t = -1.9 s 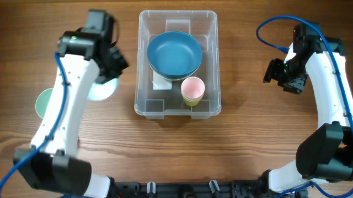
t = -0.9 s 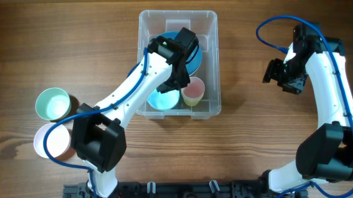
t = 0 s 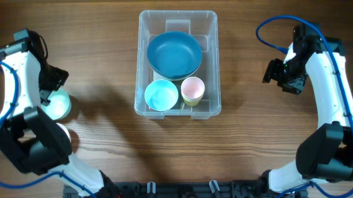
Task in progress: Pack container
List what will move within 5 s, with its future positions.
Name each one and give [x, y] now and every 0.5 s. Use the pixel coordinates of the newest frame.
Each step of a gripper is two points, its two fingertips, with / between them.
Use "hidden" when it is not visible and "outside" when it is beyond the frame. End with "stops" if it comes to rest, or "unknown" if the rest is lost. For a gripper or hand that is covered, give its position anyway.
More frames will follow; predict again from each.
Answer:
small mint green bowl: [54, 104] [65, 90] [76, 76] [115, 80] [141, 88] [161, 94] stops
small pale pink bowl: [52, 140] hidden hidden [52, 140] [52, 140] [52, 140] [53, 139] [54, 138] [74, 125] [139, 83] [162, 95]
robot's left gripper: [49, 103]/[63, 85] [64, 100]/[70, 94] [78, 74]/[78, 74] [170, 81]/[170, 81] [160, 88]/[181, 83] [63, 94]/[81, 74] [54, 141]/[66, 118] [63, 137]/[74, 120] [73, 112]/[73, 112] [164, 69]/[164, 69] [168, 83]/[181, 79]

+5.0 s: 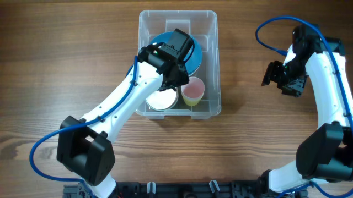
robot's left gripper: [168, 83]/[181, 79] [77, 56]/[95, 41] [57, 69]/[74, 50] [58, 69]/[74, 50] [58, 69]/[75, 50] [69, 55]/[99, 43] [61, 75]/[96, 64] [83, 118]/[113, 111] [86, 123]/[115, 115] [89, 124]/[118, 118] [84, 123]/[114, 117]
robot's right gripper: [264, 84]/[282, 92] [257, 69]/[263, 71] [227, 57]/[235, 58] [222, 58]/[230, 59] [221, 55]/[230, 56] [232, 39]/[261, 39] [262, 53]/[297, 60] [261, 93]/[293, 101] [259, 93]/[291, 100] [253, 94]/[283, 101] [258, 102]/[289, 109]

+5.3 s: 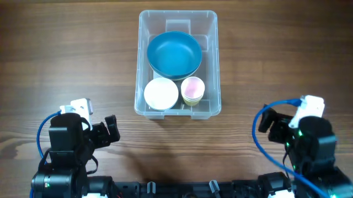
robot's left gripper: [84, 123]/[114, 117] [84, 123]/[114, 117] [84, 124]/[114, 117] [84, 124]/[114, 117] [84, 124]/[114, 117] [84, 124]/[114, 118] [83, 115]/[113, 111] [84, 102]/[115, 101] [92, 105]/[122, 105] stops
robot's right gripper: [267, 107]/[300, 114] [268, 96]/[301, 98] [241, 102]/[273, 94] [244, 102]/[275, 98] stops

